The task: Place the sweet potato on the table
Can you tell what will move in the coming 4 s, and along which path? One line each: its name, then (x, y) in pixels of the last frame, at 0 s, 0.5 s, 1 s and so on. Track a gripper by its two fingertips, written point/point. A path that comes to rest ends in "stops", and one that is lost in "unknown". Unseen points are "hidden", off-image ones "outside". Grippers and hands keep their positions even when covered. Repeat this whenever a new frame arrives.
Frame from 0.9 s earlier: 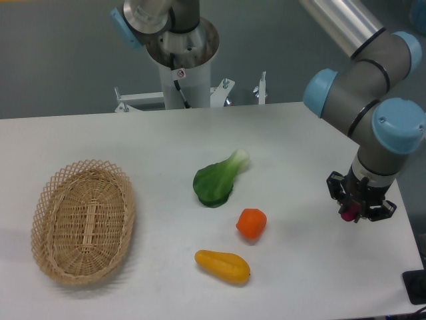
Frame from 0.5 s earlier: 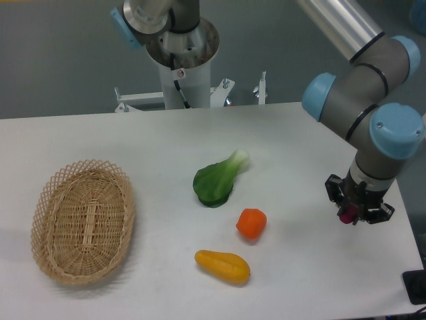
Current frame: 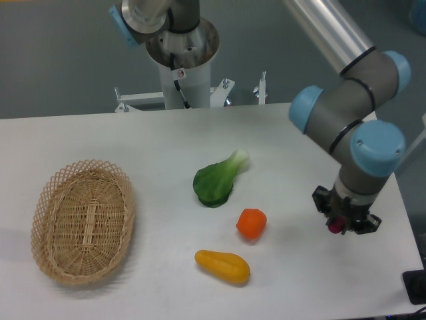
purple sweet potato: (341, 219) (301, 229) (228, 231) (206, 223) (206, 234) stops
gripper: (339, 227)/(333, 224) (305, 238)/(299, 234) (226, 236)/(221, 232) (203, 238)/(196, 233) (206, 240)/(190, 228) (233, 244)/(201, 224) (287, 237)/(253, 216) (333, 227)/(300, 203) (347, 228)/(313, 204)

